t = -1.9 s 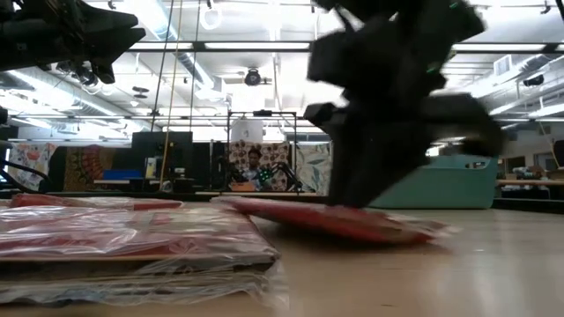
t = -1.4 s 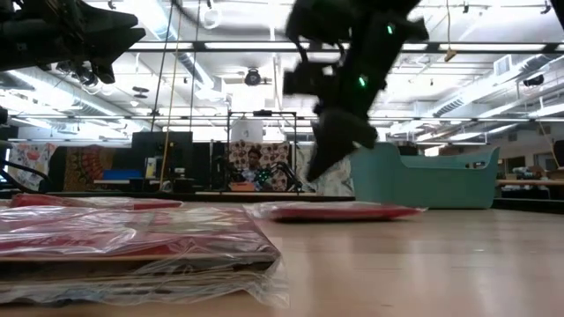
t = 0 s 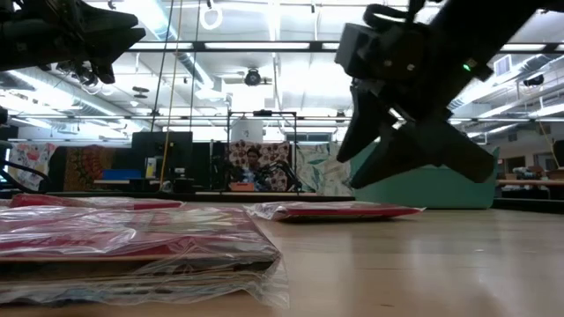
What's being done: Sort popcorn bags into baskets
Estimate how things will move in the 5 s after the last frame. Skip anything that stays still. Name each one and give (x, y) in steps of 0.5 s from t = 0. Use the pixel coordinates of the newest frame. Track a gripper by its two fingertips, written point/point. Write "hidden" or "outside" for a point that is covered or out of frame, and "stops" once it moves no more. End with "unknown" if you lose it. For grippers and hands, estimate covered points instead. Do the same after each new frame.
red wrapped popcorn bag: (335, 211) (335, 211) (332, 211) (326, 210) (322, 185) (338, 136) (380, 119) (419, 119) (423, 147) (427, 162) hidden
robot's right gripper: (352, 186)/(340, 161) (368, 217)/(351, 189) (355, 219)/(341, 194) (347, 215)/(343, 209) (337, 176)/(337, 176) (350, 124)/(349, 124) (388, 80)/(388, 79) (435, 106)/(435, 106) (422, 138)/(421, 136) (428, 147)/(422, 138) (432, 157)/(427, 148)

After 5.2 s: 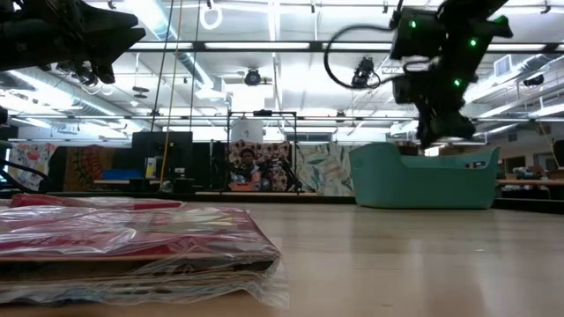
red wrapped popcorn bag: (143, 252) (143, 252) (143, 252) (143, 252) (202, 234) (250, 219) (270, 210) (252, 210) (235, 210) stops
robot's right gripper: (422, 148)/(419, 139) (357, 88)/(356, 81) (320, 130)/(311, 123) (237, 145)/(220, 147) (210, 209)/(205, 201) (297, 207)/(295, 197) (326, 188)/(318, 180) (320, 213)/(314, 204) (283, 204)/(277, 194) (283, 206)/(272, 189) (284, 216)/(269, 195)

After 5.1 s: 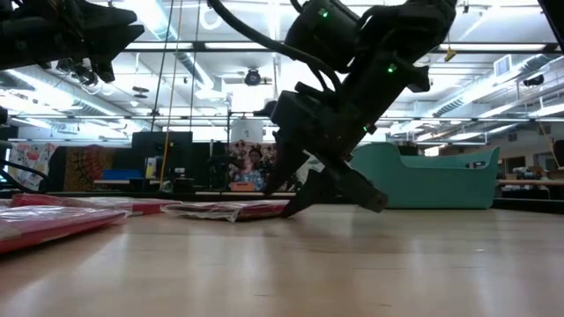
red wrapped popcorn bag: (234, 210) (229, 210) (239, 201) (260, 187) (294, 120) (359, 108) (416, 148) hidden hidden hidden hidden
robot's left gripper: (144, 28)/(138, 16) (144, 27)/(138, 16) (144, 28)/(138, 17) (144, 29)/(138, 18) (144, 30)/(139, 19) (145, 30)/(139, 19) (145, 30)/(139, 19) (145, 30)/(139, 19) (145, 30)/(139, 19) (144, 29)/(138, 17) (147, 45)/(142, 34)
robot's right gripper: (283, 216)/(267, 195) (274, 212)/(264, 200) (272, 199)/(271, 198) (285, 174)/(284, 174) (312, 102)/(312, 102) (379, 95)/(379, 95) (429, 140)/(429, 139) (423, 154)/(421, 146) (363, 104)/(365, 99) (277, 117)/(276, 112) (185, 152)/(186, 145)

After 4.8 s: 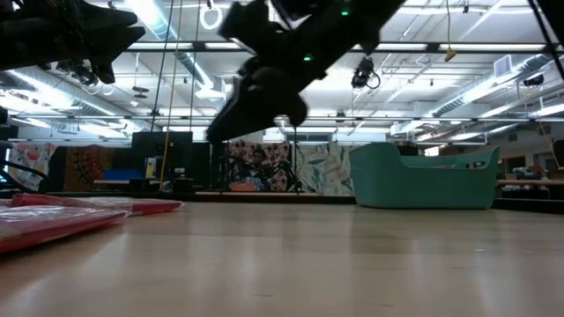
red wrapped popcorn bag: (100, 205) (100, 205) (100, 205) (103, 205) (183, 208) (216, 209) (219, 210) stops
robot's left gripper: (144, 30)/(139, 18) (144, 87)/(141, 76) (138, 147)/(140, 136) (131, 197)/(135, 193) (209, 205)/(212, 203) (264, 152)/(265, 147) (245, 89)/(245, 84) (235, 51)/(235, 45) (210, 37)/(209, 30) (202, 52)/(200, 46) (196, 44)/(193, 37)
robot's right gripper: (210, 139)/(210, 133) (226, 146)/(226, 138) (285, 143)/(285, 139) (292, 132)/(291, 128) (298, 133)/(297, 128) (304, 135)/(301, 131) (292, 123)/(290, 121) (283, 115)/(282, 114) (242, 162)/(242, 158) (220, 187)/(220, 175) (218, 217)/(218, 200)

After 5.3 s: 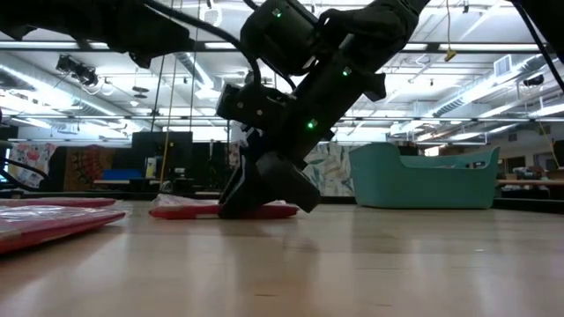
red wrapped popcorn bag: (224, 210) (268, 169) (324, 114) (396, 117) (419, 151) (418, 169) stops
red wrapped popcorn bag: (51, 205) (51, 205) (51, 205) (51, 205) (51, 205) (51, 205) (51, 205) (51, 205) (53, 206) (93, 206) (159, 206)
robot's left gripper: (195, 42)/(192, 34) (195, 44)/(191, 36) (195, 44)/(191, 37) (195, 44)/(192, 36) (195, 42)/(192, 34) (195, 42)/(192, 35) (196, 39)/(193, 31) (151, 132)/(151, 123) (62, 183)/(69, 182) (117, 210)/(122, 210) (201, 173)/(203, 166)
robot's right gripper: (226, 218)/(226, 209) (266, 181)/(266, 180) (318, 104)/(318, 103) (399, 104)/(399, 104) (405, 145)/(404, 143) (408, 138)/(407, 131) (343, 73)/(343, 73) (334, 100)/(331, 102) (317, 103)/(314, 104) (317, 80)/(312, 83) (318, 79)/(314, 82)

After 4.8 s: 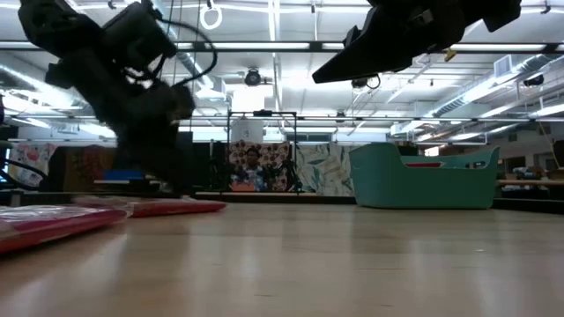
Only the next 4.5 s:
red wrapped popcorn bag: (150, 206) (173, 207) (201, 208) (228, 210) (239, 211) (239, 211) (237, 211) (264, 206) (289, 161) (332, 116)
robot's left gripper: (190, 190)/(193, 185) (179, 192)/(183, 188) (185, 207)/(189, 207) (226, 207)/(229, 203) (231, 202)/(235, 196) (231, 201)/(235, 195) (228, 203)/(232, 197) (238, 177)/(240, 168) (239, 38)/(237, 26) (232, 51)/(231, 40)
robot's right gripper: (317, 77)/(313, 79) (318, 79)/(314, 82) (321, 72)/(316, 76) (323, 62)/(317, 66) (294, 153)/(287, 143) (278, 197)/(269, 180) (268, 223)/(258, 202) (264, 209)/(264, 207) (296, 146)/(295, 145) (328, 98)/(328, 98)

